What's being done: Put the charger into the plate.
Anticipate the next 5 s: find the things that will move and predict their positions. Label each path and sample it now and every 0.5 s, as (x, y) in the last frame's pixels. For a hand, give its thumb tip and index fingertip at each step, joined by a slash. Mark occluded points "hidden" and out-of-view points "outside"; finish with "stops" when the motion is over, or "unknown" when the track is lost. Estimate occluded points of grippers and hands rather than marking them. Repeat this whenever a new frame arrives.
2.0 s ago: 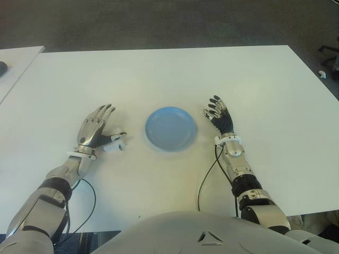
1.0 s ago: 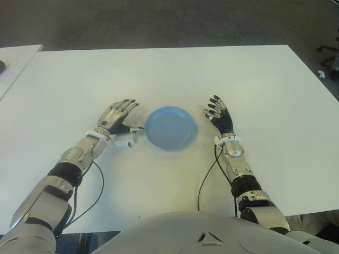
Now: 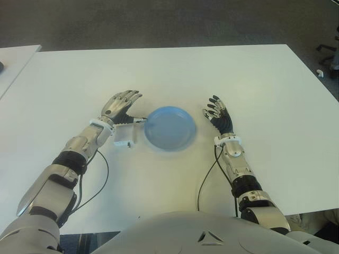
white charger: (124, 136) (124, 136) (124, 136) (124, 136) (124, 136) (124, 136) (124, 136) (126, 135) (128, 133) stops
left robot hand: (147, 119)/(142, 95) (143, 118)/(140, 92) (139, 119)/(137, 92) (133, 124)/(133, 96) (128, 131)/(129, 102) (126, 139)/(127, 112) (128, 144)/(130, 119) (131, 145)/(132, 120) (133, 143)/(135, 119) stops

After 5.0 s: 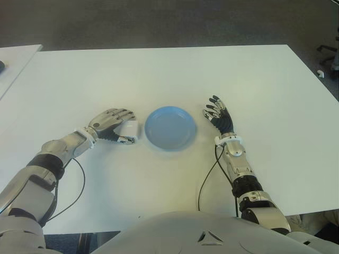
white charger: (129, 132) (129, 131) (129, 131) (129, 129) (130, 126) (130, 122) (131, 118) stops
left robot hand: (133, 142)/(135, 117) (133, 141)/(132, 117) (132, 140)/(131, 117) (132, 138)/(132, 116) (132, 129)/(133, 107) (134, 114)/(135, 92) (135, 99)/(136, 78) (135, 108)/(138, 83) (135, 117)/(140, 89) (132, 124)/(139, 96) (124, 130)/(132, 106)

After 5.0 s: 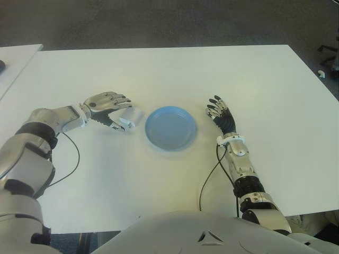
white charger: (131, 118) (131, 115) (131, 113) stops
left robot hand: (124, 130)/(132, 106) (120, 128)/(129, 103) (121, 125)/(130, 101) (122, 124)/(131, 99) (124, 123)/(133, 99) (126, 124)/(136, 99) (129, 119)/(139, 93) (130, 116)/(140, 91) (131, 117)/(140, 91) (134, 117)/(135, 96) (136, 114)/(130, 93)

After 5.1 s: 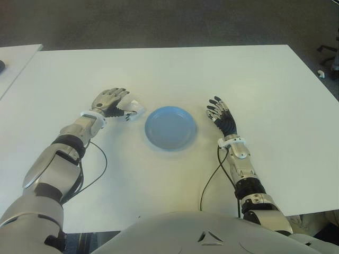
left robot hand: (137, 113)/(129, 93) (139, 108)/(128, 88) (141, 107)/(128, 85) (140, 109)/(125, 87) (139, 110)/(122, 89) (139, 112)/(122, 92) (139, 114)/(123, 96) (141, 116)/(127, 98) (143, 116)/(130, 99) (145, 116)/(132, 98) (145, 116)/(132, 97)

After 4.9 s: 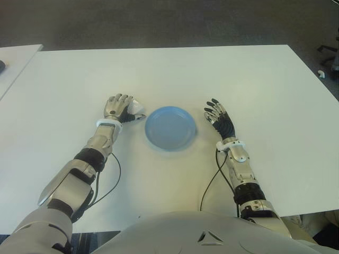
left robot hand: (145, 116)/(132, 97) (145, 116)/(132, 97) (145, 116)/(132, 98) (144, 116)/(131, 99) (144, 117)/(130, 99) (144, 117)/(129, 99) (144, 117)/(129, 98) (144, 117)/(131, 97) (144, 117)/(130, 99) (143, 118)/(128, 102) (143, 119)/(128, 104)

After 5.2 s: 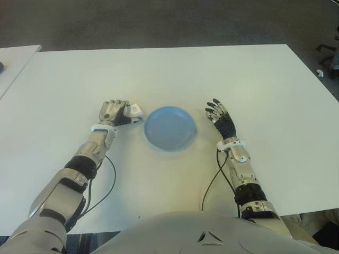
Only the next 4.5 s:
white charger: (133, 112) (133, 111) (132, 101) (136, 91) (145, 89) (154, 90) (161, 99) (167, 107) (168, 112) (169, 119)
left robot hand: (142, 119)/(128, 104) (143, 118)/(129, 103) (143, 109)/(128, 93) (147, 101)/(131, 83) (156, 100)/(141, 81) (164, 101)/(151, 81) (171, 109)/(159, 89) (176, 116)/(165, 97) (177, 122)/(167, 103) (177, 128)/(171, 108)

